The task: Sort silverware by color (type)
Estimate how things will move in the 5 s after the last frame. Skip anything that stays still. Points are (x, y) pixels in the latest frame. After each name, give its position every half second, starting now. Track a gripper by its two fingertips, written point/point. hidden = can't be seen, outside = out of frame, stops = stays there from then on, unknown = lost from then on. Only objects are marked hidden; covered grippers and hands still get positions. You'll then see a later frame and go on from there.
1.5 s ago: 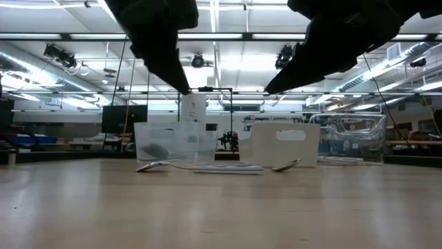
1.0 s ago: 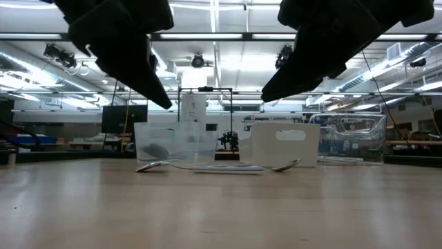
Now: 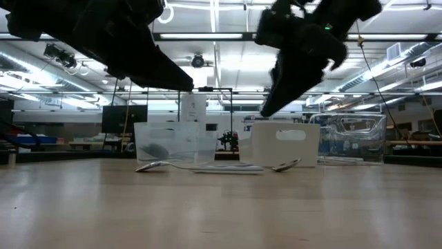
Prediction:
silver metal spoon: (253, 166) (253, 166) (253, 166) (253, 166) (254, 167) (245, 149) (234, 124) (230, 100) (243, 84) (261, 97) (275, 125)
robot's left gripper: (193, 89)/(193, 85) (191, 105)/(191, 101) (180, 90)/(176, 80) (142, 0)/outside outside outside outside (143, 70)/(132, 56) (151, 109)/(148, 104) (159, 118)/(159, 117) (165, 121)/(166, 121)
robot's right gripper: (268, 116)/(265, 117) (249, 148)/(243, 143) (254, 160)/(247, 156) (252, 169)/(243, 166) (252, 178)/(246, 176) (249, 166)/(247, 166) (225, 121)/(225, 122) (222, 110)/(223, 111) (231, 73)/(232, 75) (259, 94)/(260, 94) (264, 132)/(266, 133)

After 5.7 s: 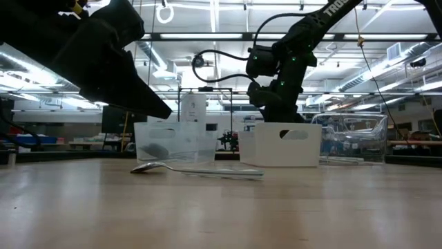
robot's left gripper: (169, 115)/(171, 113) (176, 117)/(175, 109) (171, 130)/(167, 124) (161, 144)/(152, 139) (161, 145)/(143, 147) (183, 130)/(174, 126) (183, 139)/(175, 136) (173, 154)/(163, 154) (171, 161)/(158, 162) (181, 159)/(164, 163) (172, 180)/(160, 184)
robot's right gripper: (266, 144)/(271, 146) (257, 140)/(262, 143) (238, 113)/(241, 115) (233, 98)/(234, 101) (241, 83)/(241, 88) (260, 90)/(258, 95) (267, 100)/(264, 106) (270, 102)/(266, 107) (300, 125)/(294, 127) (291, 118)/(285, 120) (289, 115)/(283, 118)

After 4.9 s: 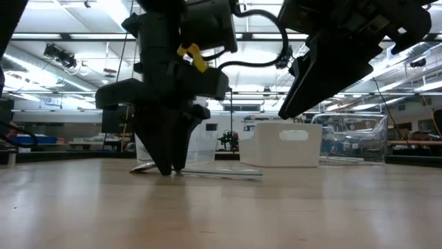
large silver metal spoon: (195, 170) (192, 170) (191, 162) (198, 148) (207, 134) (223, 119) (240, 101) (250, 87) (256, 83) (258, 83) (260, 84)
robot's left gripper: (176, 174)/(164, 177) (163, 182)/(162, 182) (170, 165)/(170, 166) (180, 150)/(180, 151) (186, 138)/(186, 138) (208, 119)/(207, 120) (227, 101)/(226, 102) (239, 88)/(239, 89) (243, 84)/(243, 84) (248, 77)/(250, 87) (260, 85)/(264, 93)
robot's right gripper: (289, 115)/(283, 118) (289, 116)/(283, 118) (258, 86)/(256, 87) (262, 77)/(259, 81) (298, 69)/(294, 76) (271, 86)/(271, 96) (265, 91)/(265, 98) (271, 98)/(269, 99) (270, 99)/(270, 99) (275, 104)/(275, 104) (281, 108)/(281, 108)

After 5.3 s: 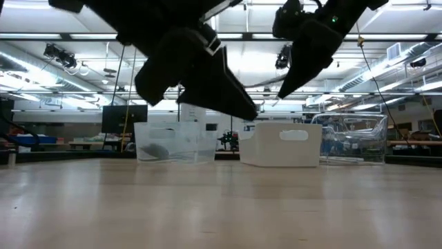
large silver metal spoon: (261, 84) (275, 75) (296, 79) (312, 92) (326, 109) (334, 125) (336, 141) (339, 155) stops
robot's left gripper: (253, 106)/(256, 115) (253, 123)/(256, 128) (258, 122)/(260, 124) (257, 113)/(260, 114) (254, 118)/(258, 113) (252, 119)/(258, 108) (226, 107)/(229, 96) (225, 113)/(230, 105) (202, 93)/(204, 88) (172, 80)/(171, 75) (145, 73)/(142, 65)
robot's right gripper: (281, 99)/(280, 100) (289, 84)/(289, 85) (313, 85)/(314, 85) (329, 97)/(329, 96) (337, 108)/(338, 108) (334, 114)/(335, 114) (334, 130)/(336, 130) (324, 136)/(332, 137) (304, 110)/(310, 113) (300, 66)/(300, 76) (320, 43)/(313, 58)

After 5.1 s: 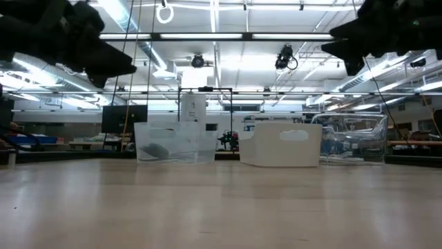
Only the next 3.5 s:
robot's left gripper: (140, 69)/(137, 61) (120, 60)/(113, 51) (113, 41)/(104, 33) stops
robot's right gripper: (326, 38)/(318, 52) (358, 20)/(345, 36) (359, 53)/(350, 67) stops

